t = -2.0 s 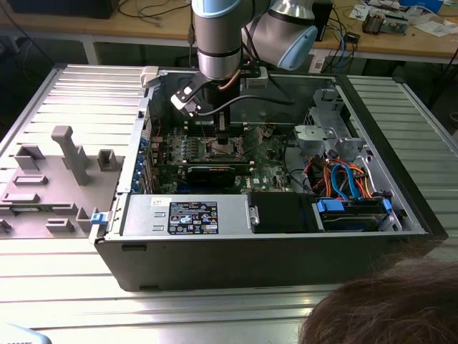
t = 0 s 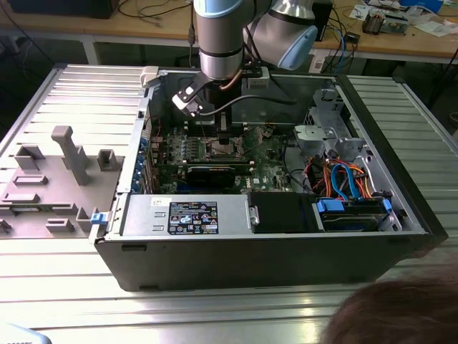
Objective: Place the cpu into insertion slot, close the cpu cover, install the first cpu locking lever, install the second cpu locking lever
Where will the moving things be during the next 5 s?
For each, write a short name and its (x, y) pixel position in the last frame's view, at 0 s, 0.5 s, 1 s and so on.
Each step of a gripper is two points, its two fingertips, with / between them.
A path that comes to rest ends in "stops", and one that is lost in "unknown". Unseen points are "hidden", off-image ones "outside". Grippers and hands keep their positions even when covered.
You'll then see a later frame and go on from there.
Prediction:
gripper: (224, 143)/(224, 143) (225, 143)/(225, 143) (227, 141)/(227, 141) (228, 141)/(228, 141) (230, 137)/(230, 137) (230, 132)/(230, 132) (231, 127)/(231, 127) (231, 122)/(231, 122) (231, 122)/(231, 122) (233, 122)/(233, 122) (235, 122)/(235, 122)

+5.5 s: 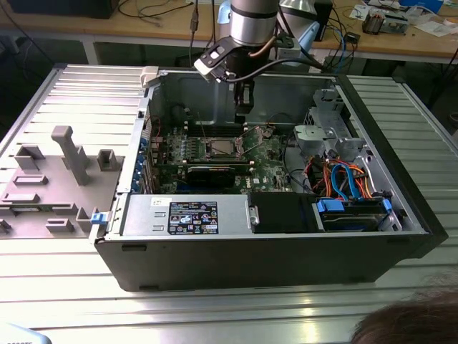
gripper: (238, 122)/(238, 122) (241, 122)/(241, 122) (245, 122)/(245, 122) (248, 122)/(248, 122) (250, 123)/(250, 122) (251, 123)/(251, 122) (253, 123)/(253, 123) (255, 123)/(255, 123) (256, 123)/(256, 123) stops

